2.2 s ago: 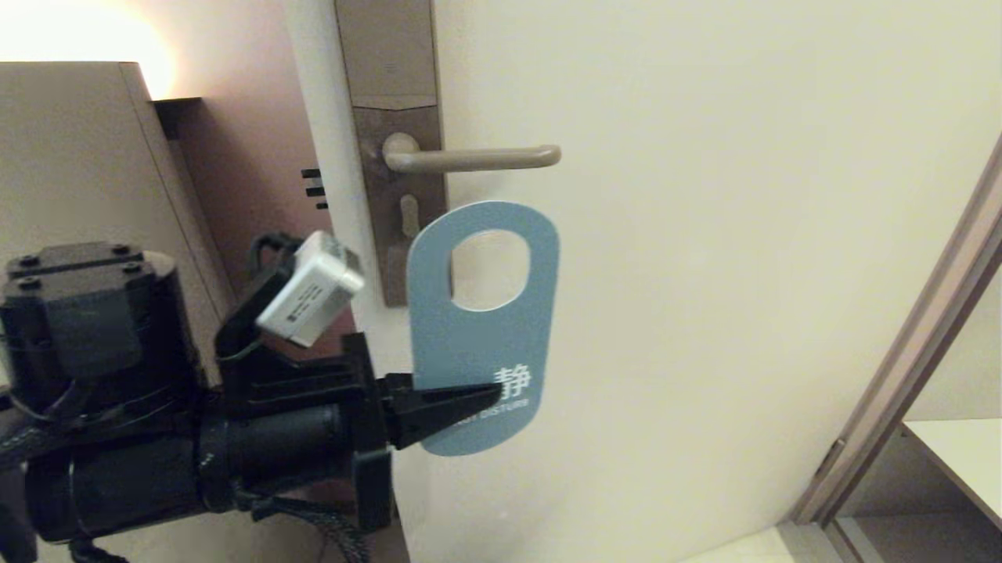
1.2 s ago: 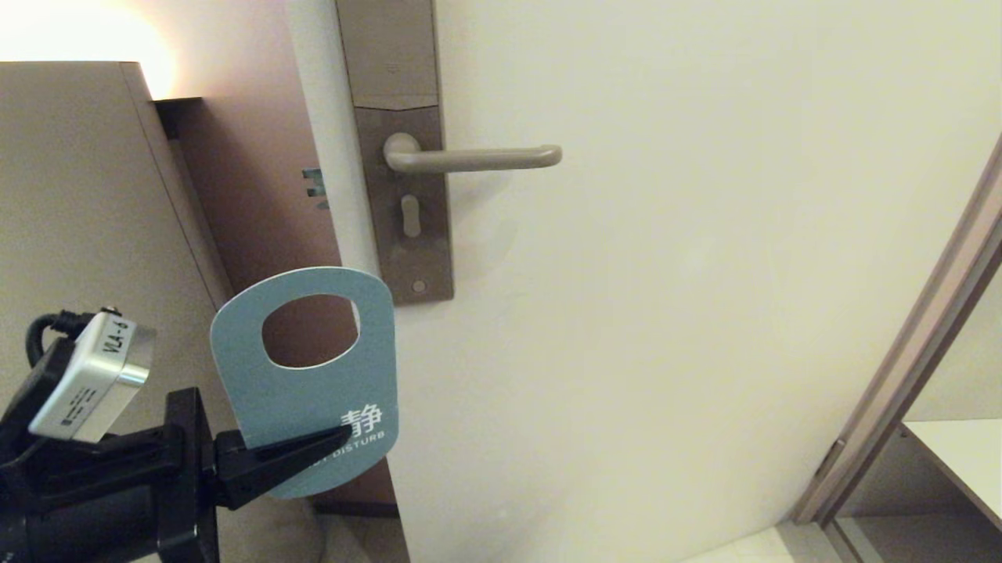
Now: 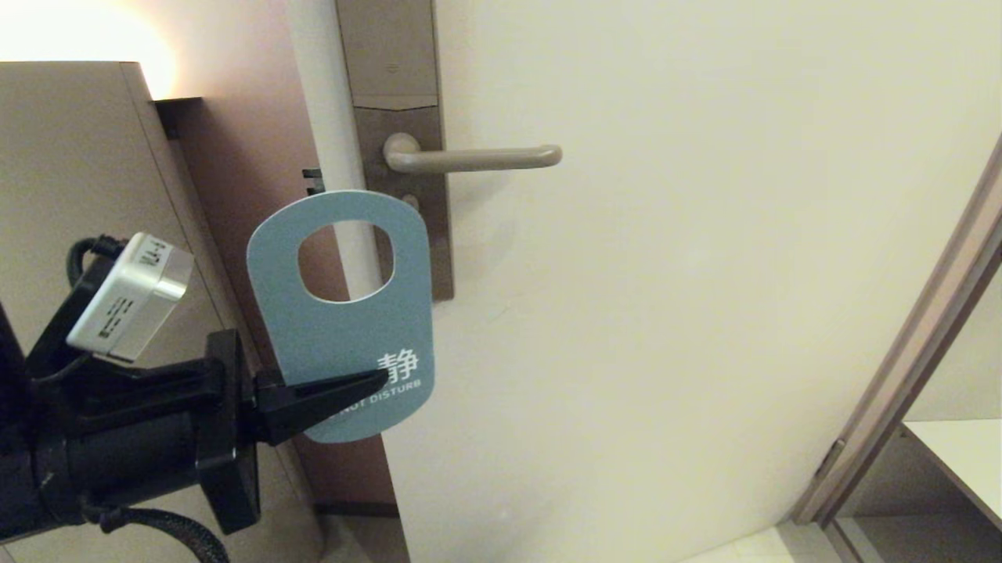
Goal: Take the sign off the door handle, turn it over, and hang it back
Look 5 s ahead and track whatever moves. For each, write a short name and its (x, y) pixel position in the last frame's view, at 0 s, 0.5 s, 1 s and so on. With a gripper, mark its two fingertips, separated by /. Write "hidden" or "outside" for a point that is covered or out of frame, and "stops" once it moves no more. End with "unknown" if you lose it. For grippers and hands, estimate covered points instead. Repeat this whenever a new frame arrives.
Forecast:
blue and white door hanger sign: (344, 317) (442, 292) (539, 267) (608, 256) (618, 273) (622, 278) (620, 269) (621, 264) (624, 262) (637, 246) (686, 228)
robot's left gripper: (381, 383)/(382, 385) (517, 290)/(519, 292) (601, 314)/(603, 316) (603, 327)/(605, 329) (611, 340)/(613, 342) (616, 346)/(618, 348) (615, 336)/(618, 338) (616, 335)/(618, 337) (617, 337)/(619, 339) (630, 307)/(632, 309) (678, 313)/(680, 314)
robot's right gripper: outside outside outside outside outside outside (990, 420)/(991, 419) (889, 334)/(890, 333) (844, 340)/(872, 318) (819, 376)/(842, 328) (811, 374)/(827, 317)

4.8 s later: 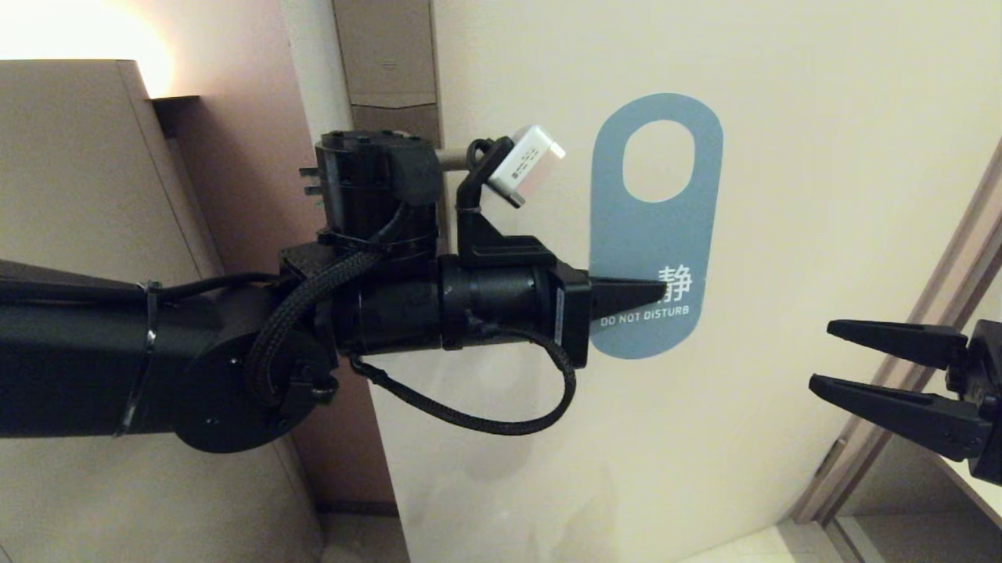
blue and white door hanger sign: (654, 228) (734, 228) (761, 240) (797, 230) (824, 229) (833, 252) (840, 264) (841, 272) stops
robot's left gripper: (651, 301)/(654, 303) (728, 307)/(731, 309) (761, 322)/(765, 324) (781, 309)/(785, 310) (840, 296)/(844, 298) (823, 335)/(828, 337) (838, 349)/(843, 351) (839, 360)/(843, 361) stops
robot's right gripper: (811, 375)/(829, 322) (818, 367)/(830, 310) (863, 357)/(842, 304) (860, 386)/(834, 325) (863, 393)/(837, 330) (864, 405)/(838, 338) (863, 406)/(837, 339) (859, 408)/(835, 342) (852, 395)/(836, 350) (846, 370)/(845, 369) (846, 371)/(845, 370)

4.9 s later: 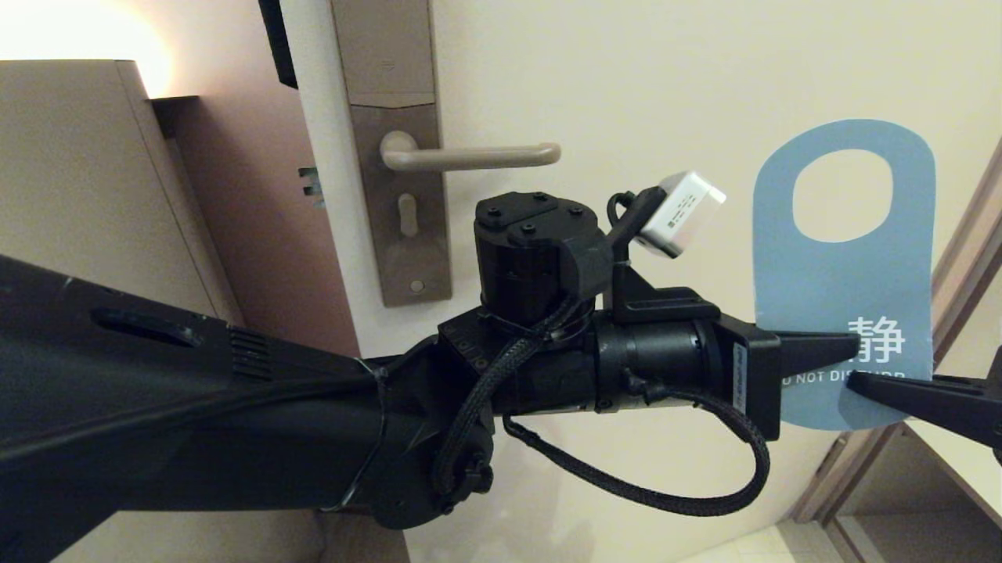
blue and white door hanger sign: (842, 277) (831, 284) (828, 288) (826, 288) (822, 289) (813, 290) (808, 282) (808, 277) (809, 274) (828, 260) (847, 249)
robot's left gripper: (836, 361)/(840, 363) (801, 352)/(881, 386) (764, 359)/(873, 412) (733, 376)/(844, 439) (699, 413)/(807, 497) (635, 404)/(729, 493) (548, 370)/(570, 390) (451, 361)/(452, 362) (367, 353)/(369, 354) (274, 366)/(275, 367) (196, 423)/(198, 424)
robot's right gripper: (846, 371)/(845, 370) (844, 376)/(843, 374) (843, 377)/(843, 375) (842, 377)/(841, 376) (840, 376)/(840, 375) (826, 370)/(826, 369) (821, 362)/(821, 362) (816, 349)/(817, 349) (818, 345)/(819, 345) (828, 329)/(829, 329) (844, 323)/(845, 322)

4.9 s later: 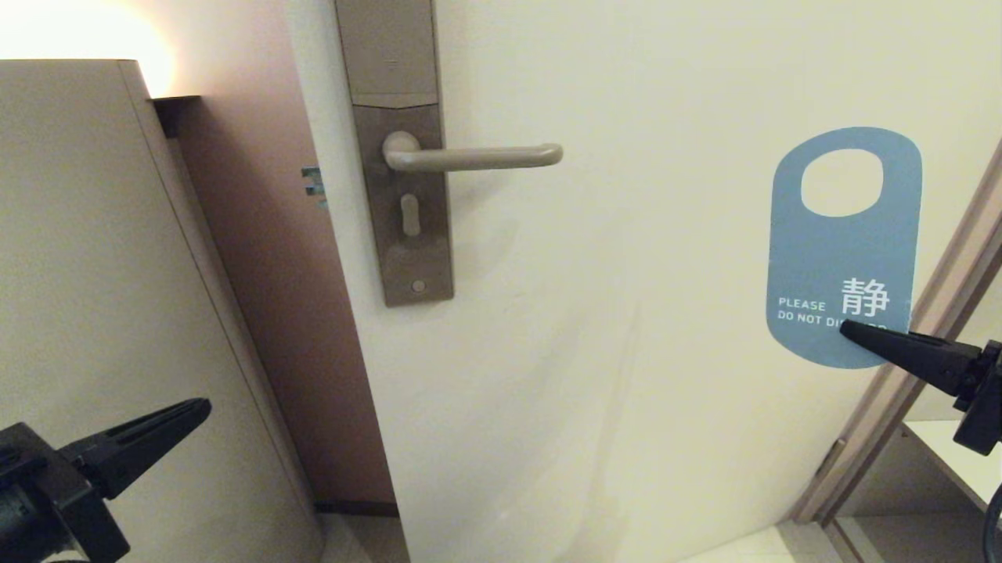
blue and white door hanger sign: (844, 249) (864, 249) (881, 254) (892, 262) (898, 278) (900, 304) (901, 334) (896, 374) (897, 379) (896, 370) (896, 340)
robot's left gripper: (206, 415)/(207, 416) (161, 511)/(163, 511) outside outside outside outside stops
robot's right gripper: (842, 322)/(843, 322) (861, 326)/(861, 326) (876, 333)/(876, 332) (886, 343)/(887, 342) (894, 357)/(895, 357) (902, 367)/(903, 366) (894, 416)/(895, 415) (894, 456)/(895, 455) (895, 458)/(896, 457) (893, 458)/(894, 457) (896, 424)/(896, 422)

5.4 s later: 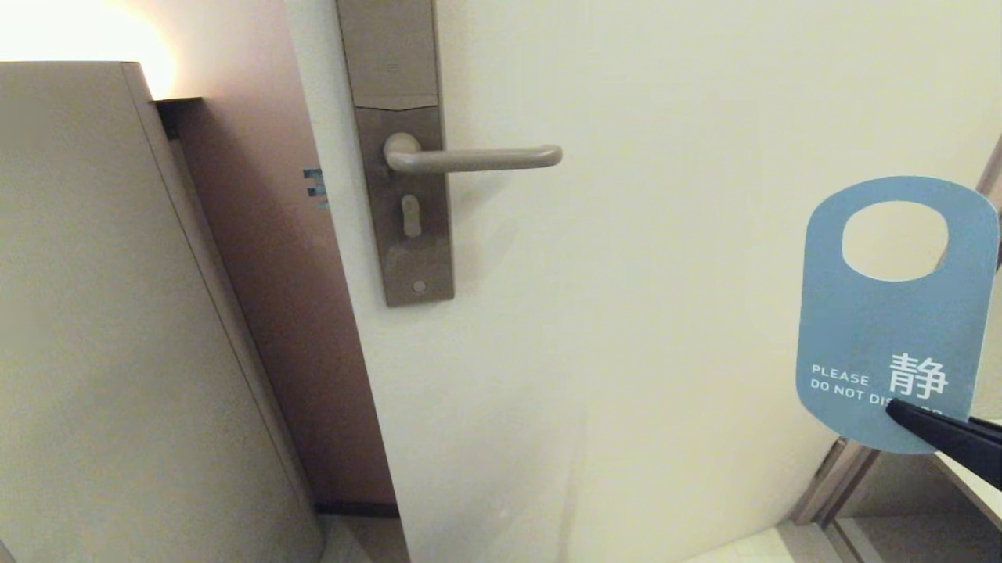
blue and white door hanger sign: (896, 316) (855, 287) (818, 255) (791, 215) (727, 218) (681, 191) (646, 180) (612, 171) (590, 187) (569, 202) (551, 214)
robot's right gripper: (889, 401)/(890, 400) (860, 370)/(860, 368) (826, 337)/(827, 336) (801, 304)/(801, 302) (744, 302)/(745, 300) (705, 262)/(706, 261) (672, 237)/(673, 236) (638, 241)/(639, 240) (610, 255)/(611, 253) (599, 266)/(600, 265) (591, 265)/(592, 264)

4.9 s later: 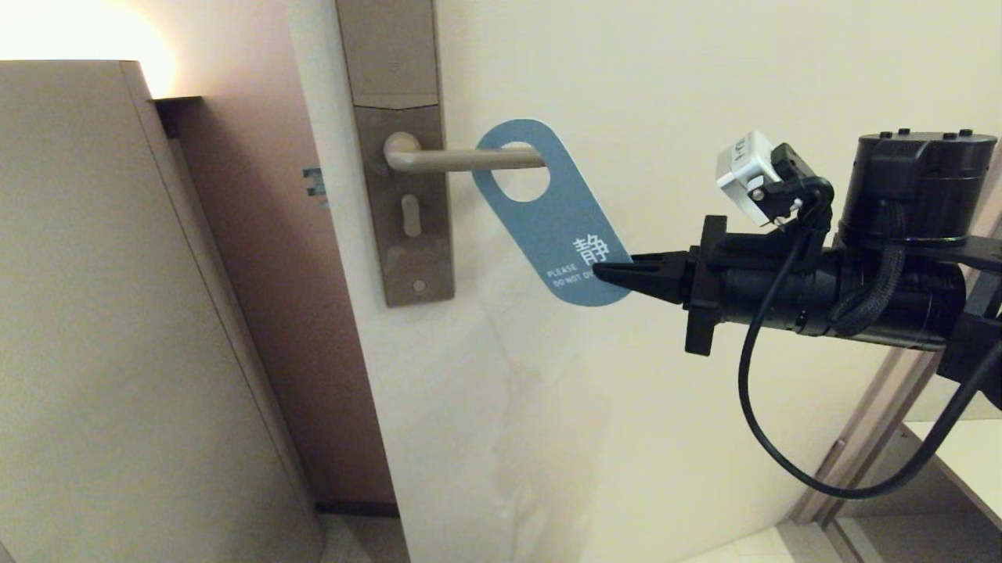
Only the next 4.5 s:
blue and white door hanger sign: (553, 213) (545, 219) (537, 225) (499, 238) (503, 228) stops
robot's right gripper: (595, 265)/(596, 263) (580, 276)/(580, 274) (569, 289)/(570, 287) (560, 318)/(578, 265) (558, 331)/(583, 250) (545, 347)/(573, 246) (544, 348)/(573, 243) (533, 337)/(565, 229) (538, 319)/(558, 251) (546, 281)/(547, 279)

